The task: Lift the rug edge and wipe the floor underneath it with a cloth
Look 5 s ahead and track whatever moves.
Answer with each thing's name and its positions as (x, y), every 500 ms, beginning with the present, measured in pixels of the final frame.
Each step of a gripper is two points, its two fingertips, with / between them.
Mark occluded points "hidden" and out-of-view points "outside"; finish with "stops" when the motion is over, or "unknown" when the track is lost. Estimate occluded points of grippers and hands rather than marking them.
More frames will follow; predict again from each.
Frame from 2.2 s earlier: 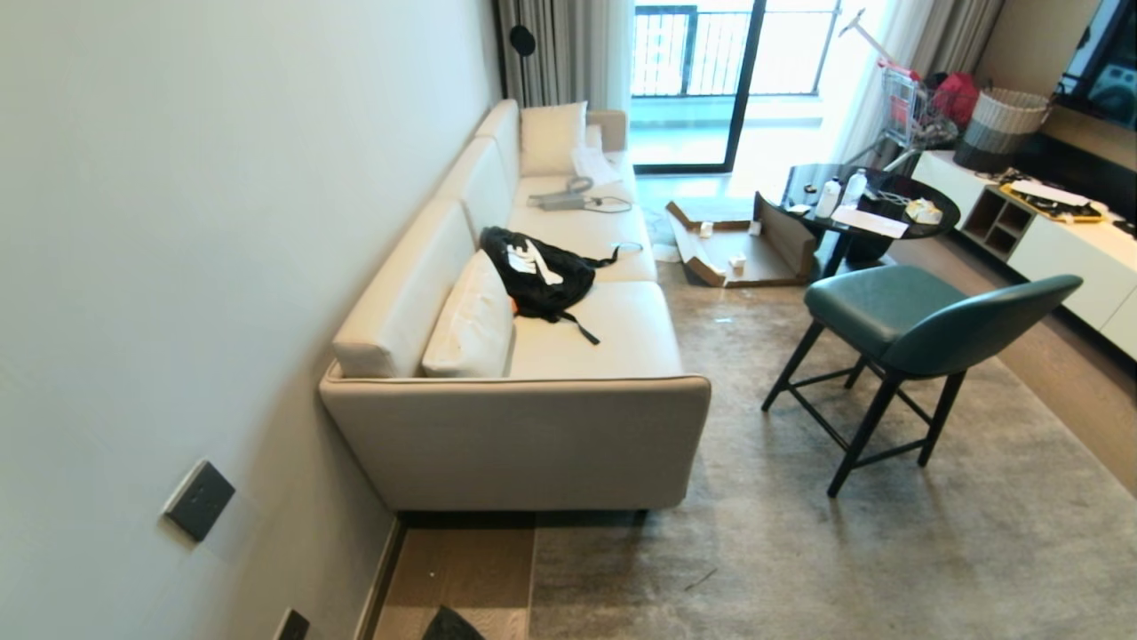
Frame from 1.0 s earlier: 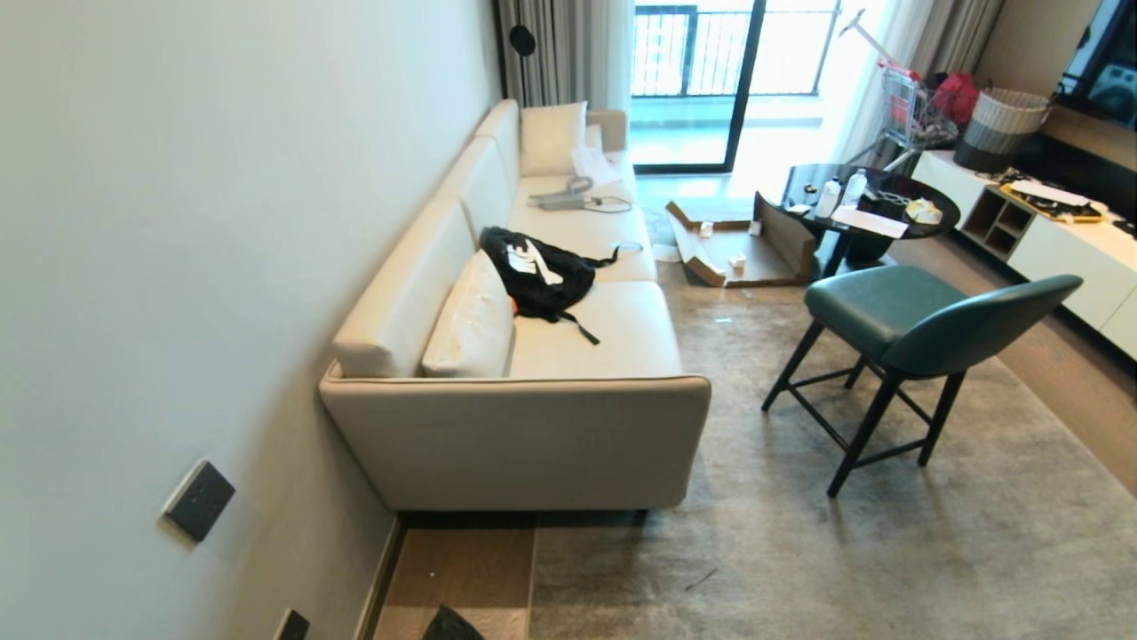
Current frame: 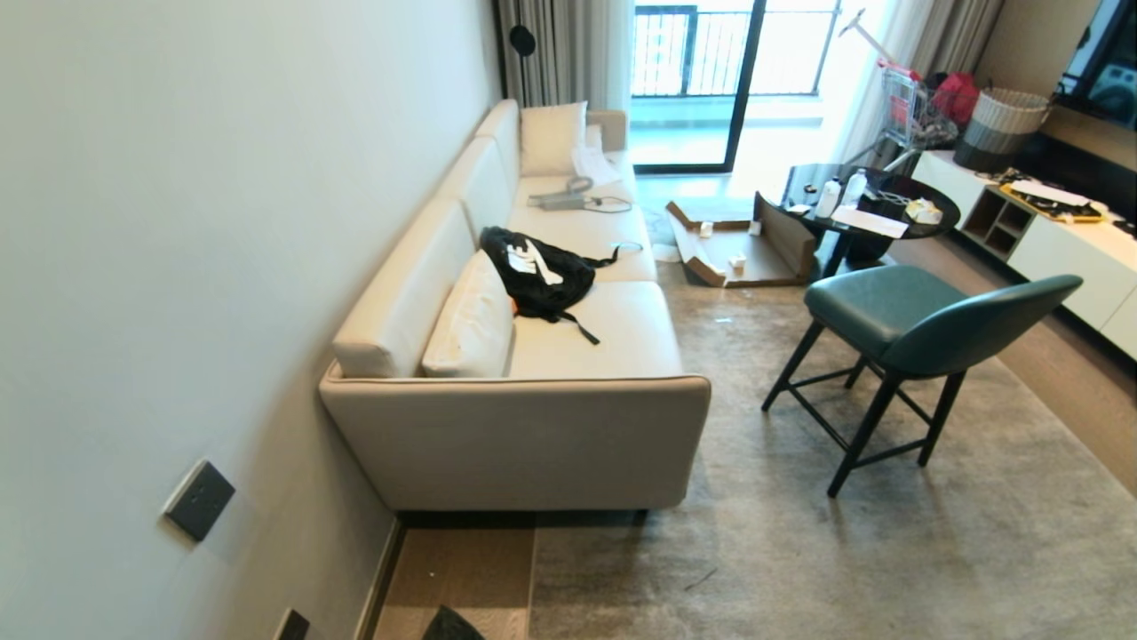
dark grey cloth: (451, 631) (450, 630) (449, 630) (446, 629) (441, 626) (432, 622) (422, 618) (416, 613) stops

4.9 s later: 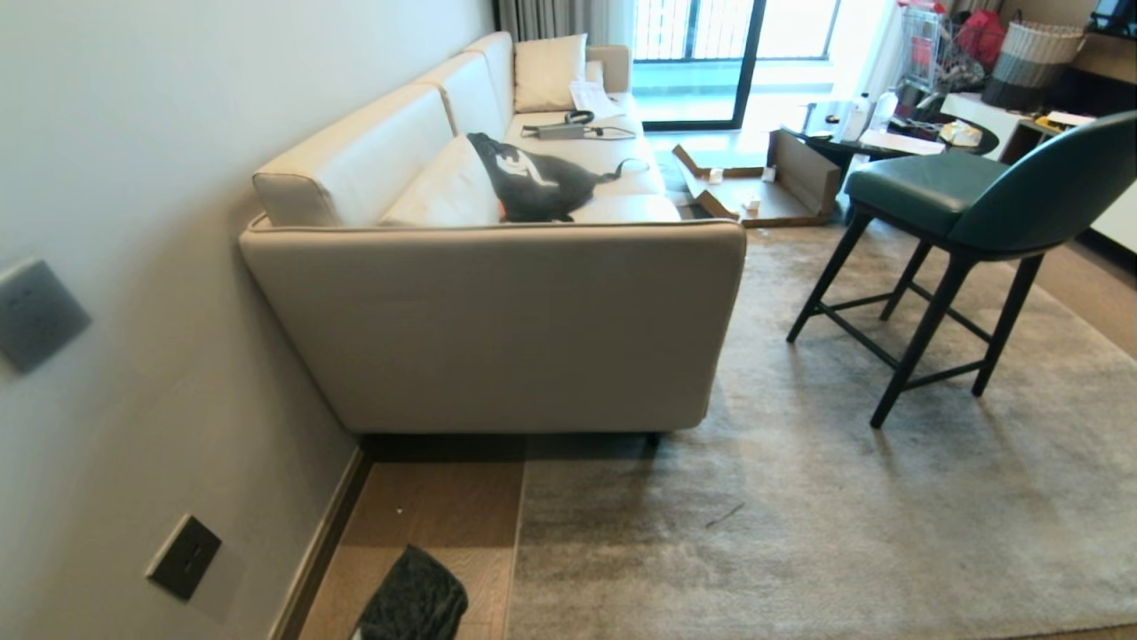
dark grey cloth: (412, 608) (412, 608) (412, 600) (409, 578) (407, 557) (404, 536) (399, 515) (392, 492) (385, 469) (376, 447) (363, 426)

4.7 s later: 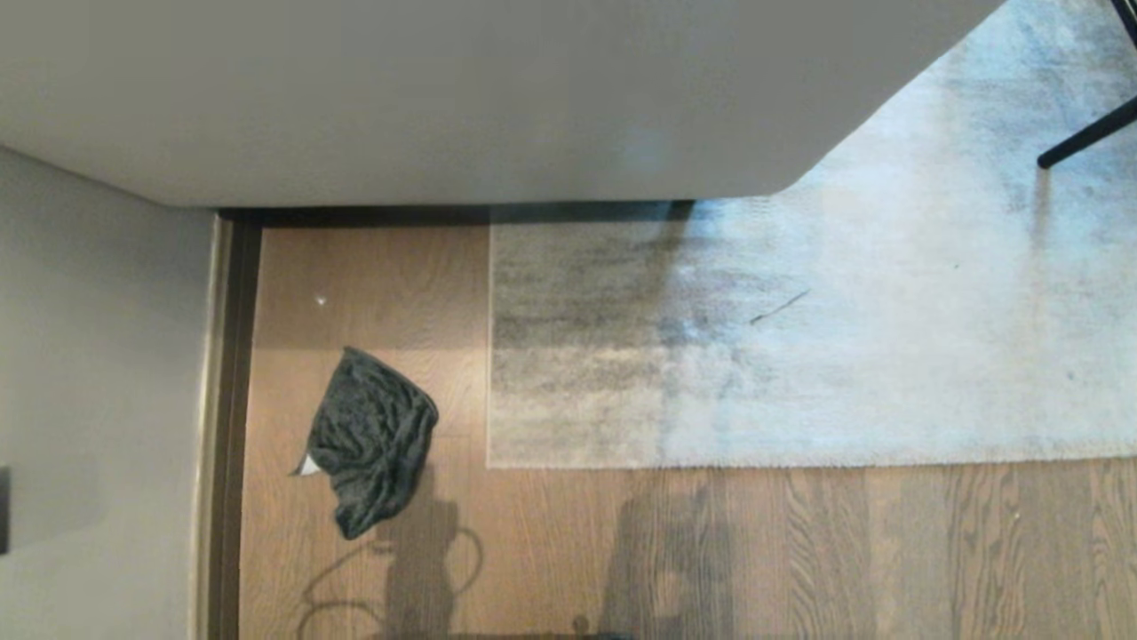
dark grey cloth: (371, 437) (356, 416) (339, 398) (322, 382) (311, 375) stops
robot's left gripper: outside outside outside outside outside outside outside outside outside outside (27, 585)/(31, 585)

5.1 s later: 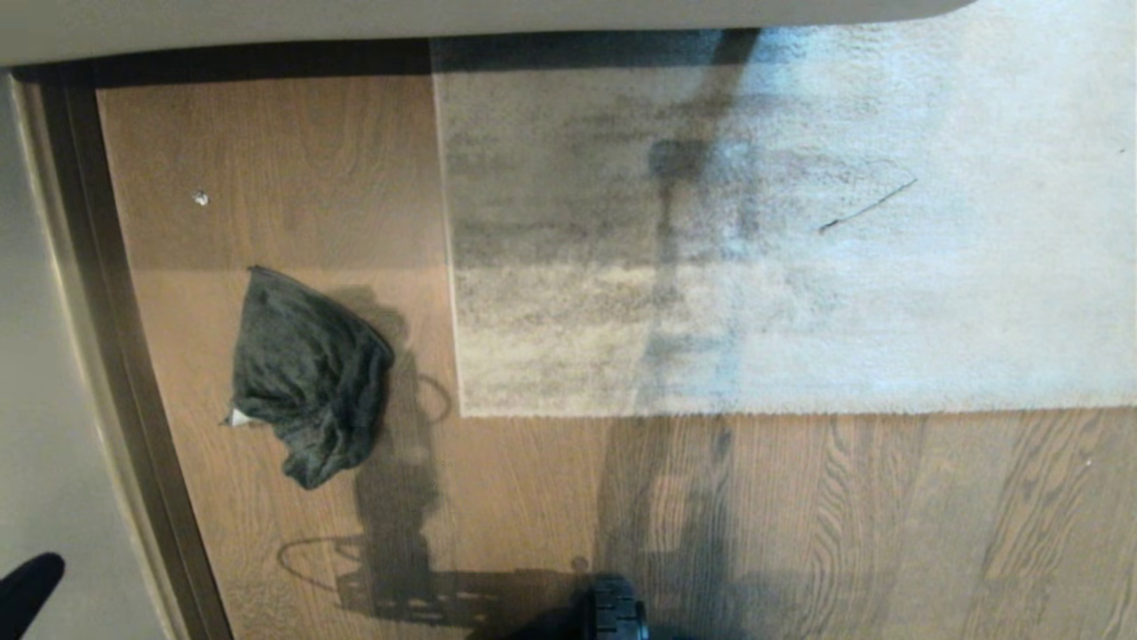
robot's left gripper: (34, 570)/(38, 570) (111, 490)/(114, 489) (101, 434)/(128, 430) (108, 431)/(197, 417) (144, 403)/(244, 389) (191, 403)/(284, 391) (211, 402)/(301, 390) (220, 385)/(308, 374) (230, 374)/(316, 364) (250, 372)/(332, 363) (260, 373)/(340, 365)

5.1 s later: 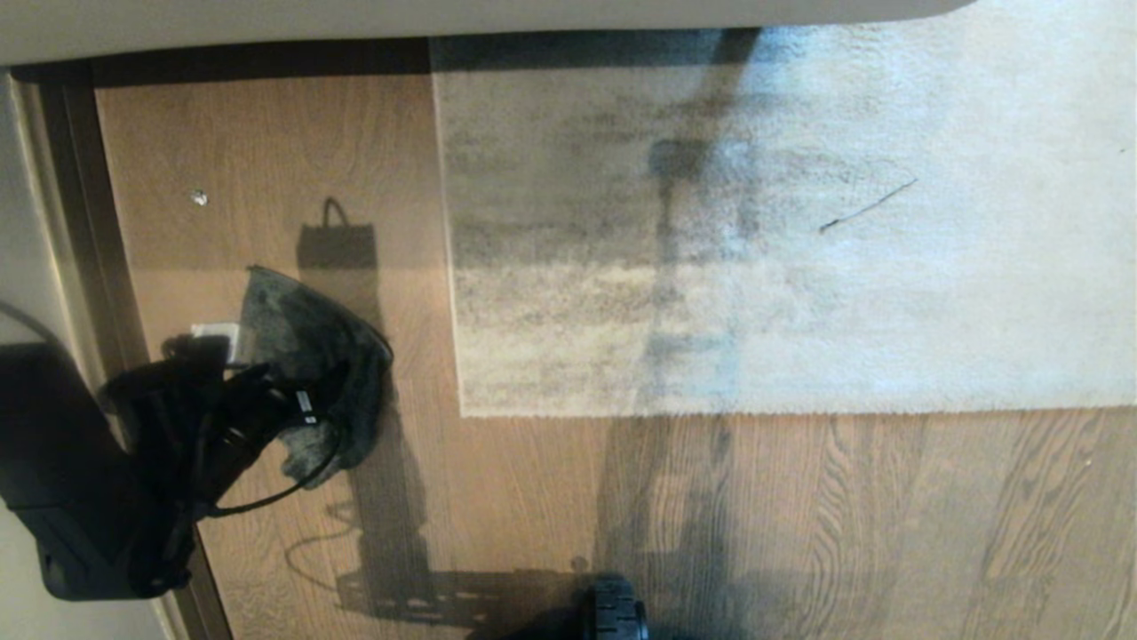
dark grey cloth: (311, 375) (311, 375) (313, 375) (315, 375) (313, 375) (307, 375) (307, 370) (326, 370) (304, 359) (264, 341) (238, 373)
robot's left gripper: (261, 374)/(341, 366) (266, 377)/(344, 369) (270, 375)/(347, 367) (286, 372)/(337, 367) (304, 369)/(314, 368) (302, 369)/(304, 368) (284, 370)/(287, 370) (292, 385)/(295, 385) (253, 394)/(256, 394) (212, 379)/(215, 379) (180, 422)/(184, 422)

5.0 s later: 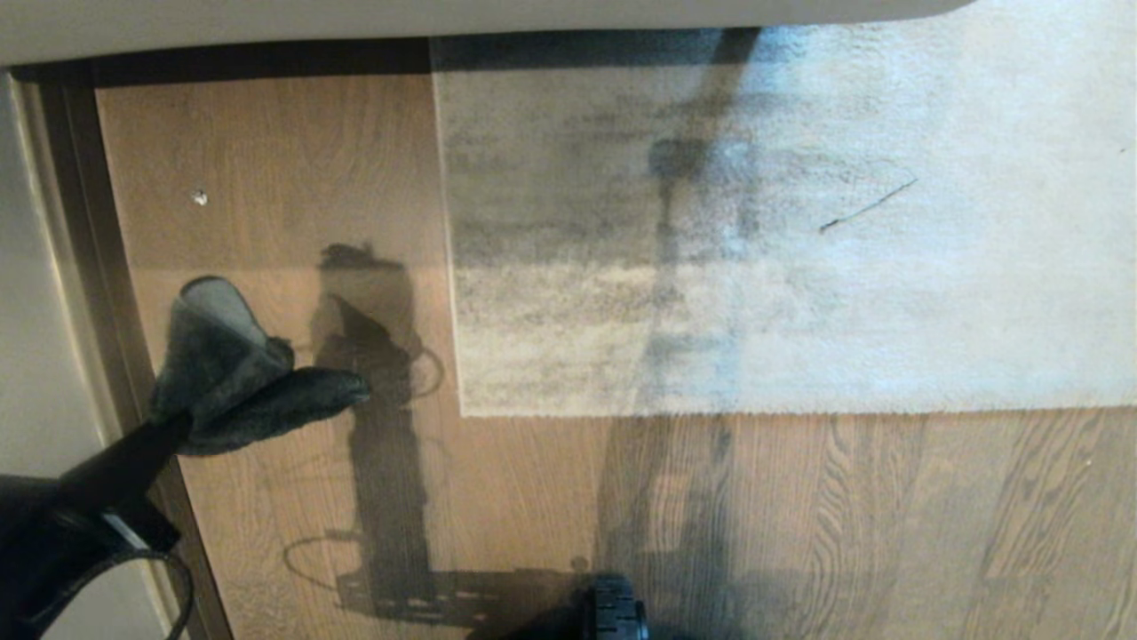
dark grey cloth: (238, 373) (216, 488) (188, 531) (159, 568) (153, 579) stops
robot's left gripper: (180, 422)/(184, 422) (143, 544)/(147, 544) outside outside outside stops

